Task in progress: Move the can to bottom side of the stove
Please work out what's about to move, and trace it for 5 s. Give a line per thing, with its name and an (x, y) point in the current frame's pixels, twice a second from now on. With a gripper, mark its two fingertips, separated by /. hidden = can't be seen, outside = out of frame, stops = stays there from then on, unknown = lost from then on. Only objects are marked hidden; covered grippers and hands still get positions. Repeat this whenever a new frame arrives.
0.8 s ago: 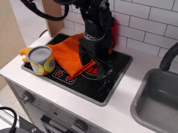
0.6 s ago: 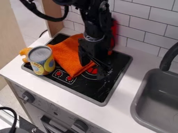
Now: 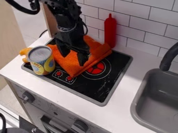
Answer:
yellow pineapple can: (41, 61) (41, 61) (41, 61) (41, 61) (41, 61) (41, 62) (42, 67) (40, 71) (40, 73) (39, 75) (39, 76)
black robot gripper: (64, 57)/(82, 66) (47, 41)/(64, 47) (34, 33)/(51, 38) (34, 38)/(51, 42) (38, 44)/(55, 48) (38, 50)/(56, 53) (37, 55)/(58, 57) (39, 58)/(60, 60) (41, 61)/(63, 62) (42, 60)/(65, 61) (48, 56)/(71, 56)

